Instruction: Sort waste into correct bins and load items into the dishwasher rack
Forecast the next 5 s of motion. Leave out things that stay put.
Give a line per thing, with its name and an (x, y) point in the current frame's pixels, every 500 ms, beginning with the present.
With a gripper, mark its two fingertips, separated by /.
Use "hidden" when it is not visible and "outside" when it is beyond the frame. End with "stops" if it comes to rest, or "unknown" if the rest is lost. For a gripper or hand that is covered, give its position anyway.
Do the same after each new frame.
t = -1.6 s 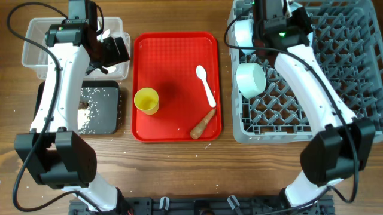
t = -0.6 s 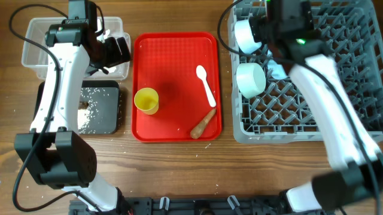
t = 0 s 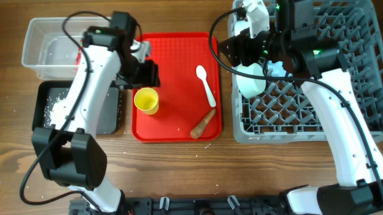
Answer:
yellow cup: (147, 101) (160, 88) (173, 74) (177, 62) (167, 51) (164, 48) (172, 42) (220, 59) (274, 104) (264, 112) (259, 110)
robot's left gripper: (141, 86)/(159, 85) (129, 94)/(144, 94) (143, 101)/(144, 101) (168, 58)/(168, 58) (157, 51)/(157, 51) (160, 51)/(160, 51) (160, 53)/(159, 50) (153, 61)/(158, 58) (125, 66)/(136, 64) stops
robot's right gripper: (220, 46)/(240, 35) (220, 48)/(241, 38) (220, 49)/(242, 39) (195, 47)/(208, 40) (178, 52)/(181, 33) (169, 57)/(169, 40) (172, 53)/(172, 40) (223, 45)/(233, 46) (266, 100)/(287, 103) (257, 108)/(277, 111) (250, 109)/(276, 114)

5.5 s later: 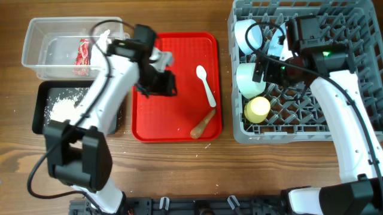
brownish carrot: (203, 124) (203, 124) (201, 124) (173, 98) (83, 82) (89, 98) (92, 91) stops
robot's left gripper: (161, 92)/(176, 94) (192, 110)/(209, 120) (202, 120)/(204, 121) (181, 87)/(182, 88) (78, 81)/(78, 80) (80, 110)/(87, 92) (84, 84)/(102, 60) (119, 67)/(145, 53) stops
robot's right gripper: (256, 73)/(287, 80) (257, 71)/(289, 79) (257, 71)/(289, 79) (258, 70)/(289, 77) (257, 67)/(289, 74) (255, 63)/(286, 69) (197, 58)/(217, 55) (199, 82)/(211, 81) (203, 80)/(203, 80) (203, 75)/(203, 75) (194, 74)/(205, 73)

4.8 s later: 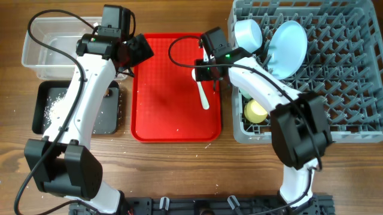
white plastic spoon: (200, 88) (197, 88) (194, 88) hidden (284, 100) (287, 106) (289, 110) stops
robot's left gripper: (118, 66)/(145, 51) (118, 66)/(145, 51) (118, 66)/(145, 51) (118, 66)/(145, 51) (118, 66)/(145, 51) (118, 66)/(145, 51) (118, 66)/(145, 51) (118, 66)/(145, 51) (118, 66)/(145, 51) (118, 66)/(145, 51) (112, 34)/(143, 30)
robot's right gripper: (196, 73)/(208, 72) (191, 75)/(202, 74) (193, 78)/(193, 78) (261, 47)/(262, 47) (308, 98)/(310, 108) (319, 63)/(344, 89) (332, 98)/(368, 118) (296, 103)/(325, 110) (288, 106)/(315, 112) stops

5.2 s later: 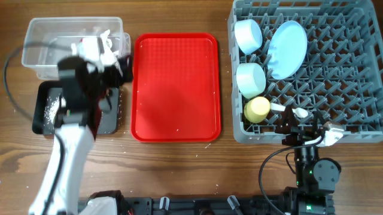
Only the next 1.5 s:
robot's left gripper: (101, 61)/(130, 59) (101, 110)/(131, 111) (96, 113)/(127, 114) (96, 113)/(127, 114)

